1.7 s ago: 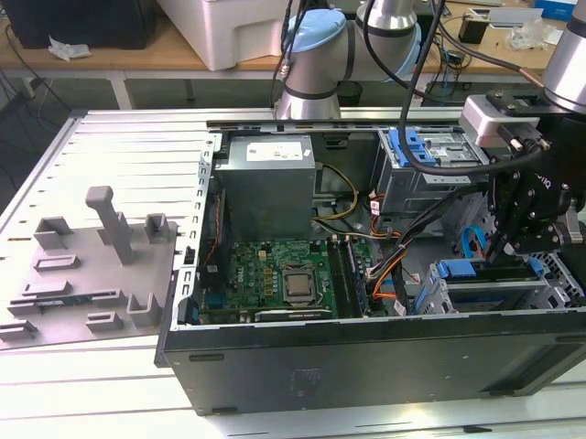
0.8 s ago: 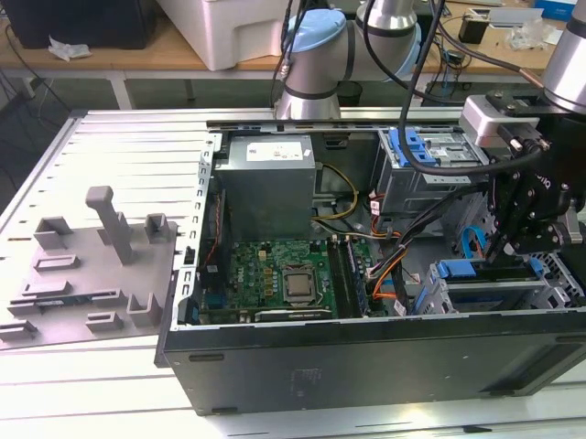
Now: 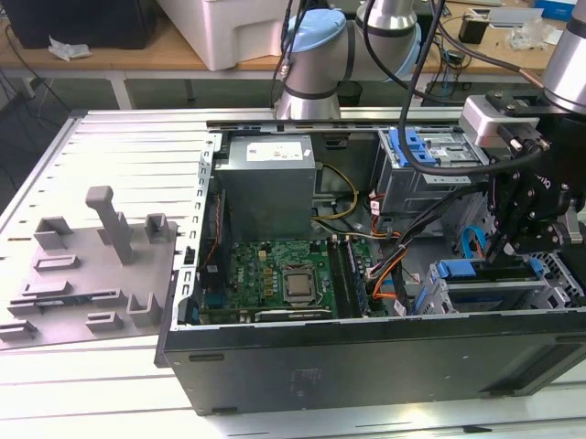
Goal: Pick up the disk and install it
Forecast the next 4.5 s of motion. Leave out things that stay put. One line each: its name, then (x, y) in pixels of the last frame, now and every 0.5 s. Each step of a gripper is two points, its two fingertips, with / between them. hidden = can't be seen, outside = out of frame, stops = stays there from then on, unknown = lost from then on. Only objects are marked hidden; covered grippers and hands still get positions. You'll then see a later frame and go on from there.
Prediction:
gripper: (495, 256)/(498, 260) (495, 255)/(498, 262) (490, 244)/(505, 270) (492, 238)/(508, 264) (501, 222)/(518, 248) (509, 207)/(528, 233) (508, 207)/(527, 233) (513, 218)/(518, 224) stops

